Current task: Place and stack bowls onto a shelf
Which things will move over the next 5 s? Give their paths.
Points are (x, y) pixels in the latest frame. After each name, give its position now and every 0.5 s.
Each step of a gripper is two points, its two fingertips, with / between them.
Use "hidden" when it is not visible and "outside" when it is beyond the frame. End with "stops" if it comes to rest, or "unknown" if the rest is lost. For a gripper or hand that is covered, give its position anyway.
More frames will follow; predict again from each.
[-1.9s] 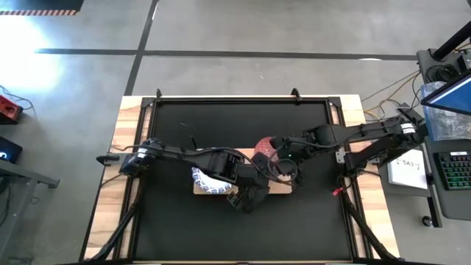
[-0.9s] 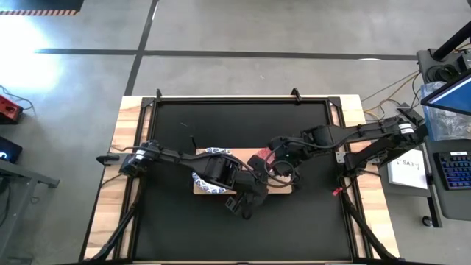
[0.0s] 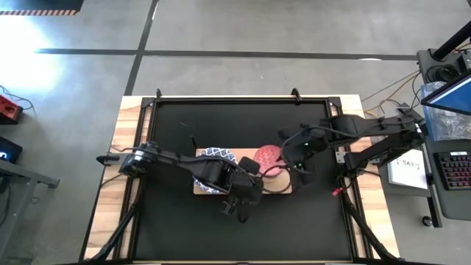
left gripper: (245, 158)/(258, 166) (215, 165)/(228, 181) (195, 171)/(203, 186) (192, 173)/(194, 178) (192, 172)/(194, 177) (193, 173)/(194, 177) (194, 174)/(194, 177) (196, 185)/(196, 189) (198, 197)/(198, 201) (208, 172)/(208, 175) (200, 153)/(200, 156)
right gripper: (276, 158)/(282, 170) (286, 159)/(290, 169) (294, 159)/(296, 166) (297, 157)/(300, 163) (302, 156)/(303, 161) (300, 155)/(300, 159) stops

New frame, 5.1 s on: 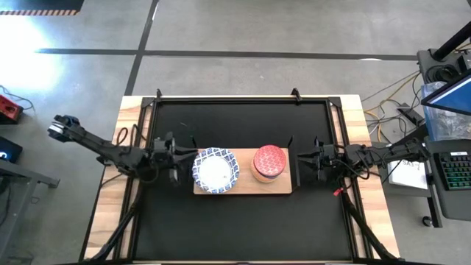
left gripper: (198, 150)/(198, 153) (193, 147)/(193, 150) (189, 144)/(189, 147) (184, 141)/(184, 144) (183, 140)/(183, 142) stops

